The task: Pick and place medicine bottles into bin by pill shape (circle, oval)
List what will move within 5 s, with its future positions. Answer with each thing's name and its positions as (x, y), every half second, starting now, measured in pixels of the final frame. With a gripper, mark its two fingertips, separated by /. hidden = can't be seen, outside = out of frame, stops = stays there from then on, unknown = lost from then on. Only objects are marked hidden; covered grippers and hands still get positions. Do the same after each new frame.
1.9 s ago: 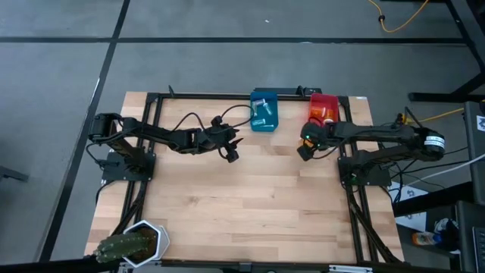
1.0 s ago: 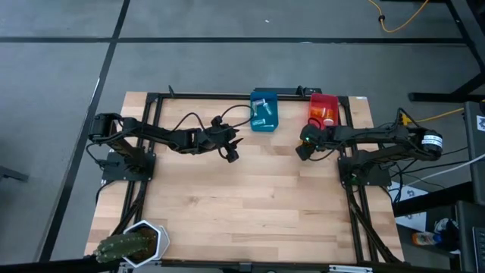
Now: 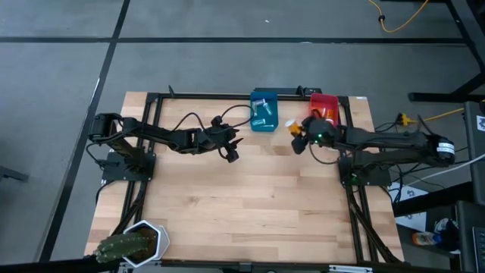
orange pill bottle with white cap: (294, 128) (313, 111) (324, 107) hidden hidden hidden hidden hidden hidden hidden hidden
robot's right gripper: (292, 134)/(297, 129) (310, 111)/(318, 108) (320, 112)/(329, 111) (320, 117)/(328, 116) (318, 119)/(328, 118) (316, 116)/(326, 114) (313, 113)/(323, 111) (318, 118)/(328, 116) (326, 119)/(334, 117) (324, 117)/(332, 116) (321, 122)/(329, 120)

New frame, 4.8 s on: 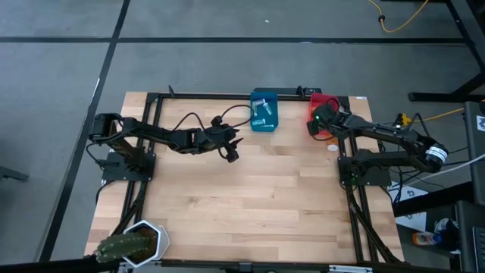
robot's right gripper: (322, 120)/(330, 118) (321, 115)/(329, 113) (324, 118)/(332, 116) (322, 118)/(330, 116) (323, 116)/(330, 114) (323, 121)/(330, 119) (323, 119)/(331, 117) (331, 131)/(339, 128) (327, 139)/(335, 137) (329, 140)/(337, 138) (331, 143)/(339, 141)

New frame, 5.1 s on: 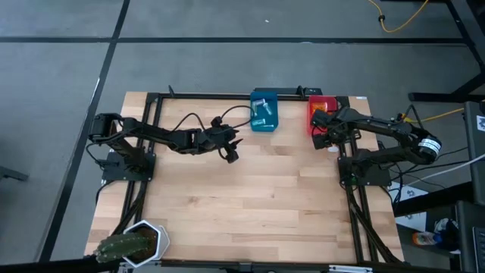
orange pill bottle with white cap: (332, 141) (333, 141) hidden (315, 142) (311, 143) (308, 145) (307, 149) (308, 152) (308, 153) (308, 153) (303, 149)
robot's right gripper: (331, 144)/(339, 143) (329, 146)/(337, 144) (325, 150)/(332, 147) (311, 151)/(316, 147) (309, 153)/(315, 148) (304, 154)/(313, 147) (305, 159)/(314, 152) (300, 156)/(308, 149) (302, 157)/(310, 149) (303, 155)/(309, 151) (296, 153)/(302, 149)

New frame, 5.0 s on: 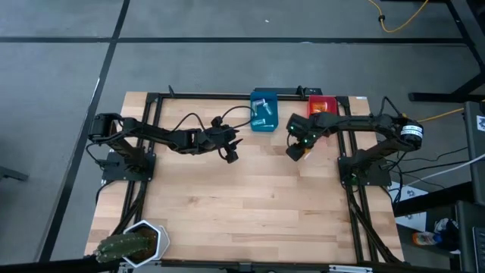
orange pill bottle with white cap: (303, 149) (315, 132) (323, 121) stops
robot's left gripper: (239, 131)/(242, 139) (239, 131)/(242, 139) (239, 131)/(242, 139) (239, 131)/(242, 139) (239, 131)/(242, 139) (239, 131)/(242, 139) (232, 130)/(234, 138) (203, 125)/(208, 132) (196, 128)/(200, 136) (191, 129)/(195, 136) (192, 134)/(195, 141)
robot's right gripper: (296, 153)/(302, 149) (301, 122)/(308, 116) (314, 118)/(322, 114) (317, 114)/(327, 110) (316, 115)/(327, 110) (313, 114)/(324, 108) (310, 120)/(321, 112) stops

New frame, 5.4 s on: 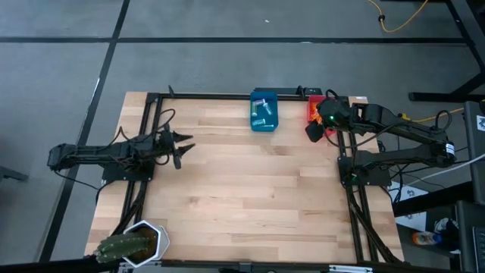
robot's left gripper: (192, 137)/(195, 143) (195, 146)/(196, 153) (195, 146)/(196, 153) (196, 156)/(195, 164) (196, 149)/(196, 157) stops
robot's right gripper: (309, 122)/(319, 114) (310, 123)/(321, 115) (311, 122)/(321, 114) (310, 125)/(321, 117) (311, 125)/(321, 117) (314, 123)/(324, 115) (324, 123)/(333, 117) (310, 128)/(318, 122) (300, 138)/(304, 130) (299, 142)/(303, 134) (298, 145)/(302, 137)

